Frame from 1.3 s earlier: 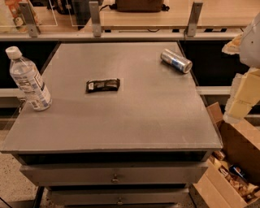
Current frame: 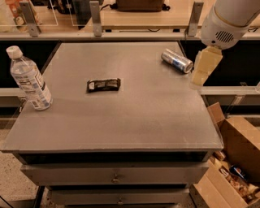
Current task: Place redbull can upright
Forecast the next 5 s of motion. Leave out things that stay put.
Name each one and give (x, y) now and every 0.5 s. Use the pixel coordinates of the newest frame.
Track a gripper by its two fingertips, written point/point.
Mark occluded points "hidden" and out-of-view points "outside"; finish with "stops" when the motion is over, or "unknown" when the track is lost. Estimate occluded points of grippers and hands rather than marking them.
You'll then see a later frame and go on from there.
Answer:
silver and blue Red Bull can: (176, 61) (176, 61) (176, 61) (176, 61) (176, 61) (176, 61) (176, 61) (176, 61) (172, 63) (170, 59) (168, 51)
robot gripper with yellow fingers: (195, 87)/(201, 42) (184, 74)/(192, 40) (176, 70)/(187, 40) (170, 69)/(183, 41) (163, 68)/(180, 43) (160, 70)/(177, 45) (156, 70)/(175, 47) (154, 71)/(172, 50) (157, 68)/(166, 56) (158, 62)/(165, 51) (156, 53)/(163, 41)

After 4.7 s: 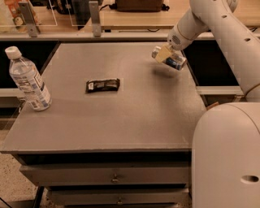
silver and blue Red Bull can: (169, 58) (167, 47) (166, 40) (168, 40) (173, 45) (174, 51) (173, 56) (174, 60) (174, 63) (177, 63) (179, 63)
robot gripper with yellow fingers: (158, 61)/(165, 50) (155, 49)/(162, 37) (154, 41)/(162, 29) (157, 39)/(166, 27) (164, 43)/(173, 32) (167, 48)/(177, 38) (167, 53)/(177, 43) (167, 57)/(178, 47) (168, 59)/(178, 50) (170, 62)/(181, 53) (171, 64)/(183, 55)

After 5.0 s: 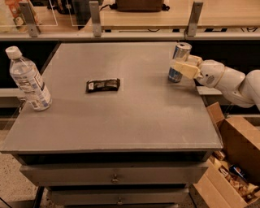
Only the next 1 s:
robot gripper with yellow fingers: (171, 64)/(183, 55) (173, 72)/(189, 53) (178, 74)/(195, 51)

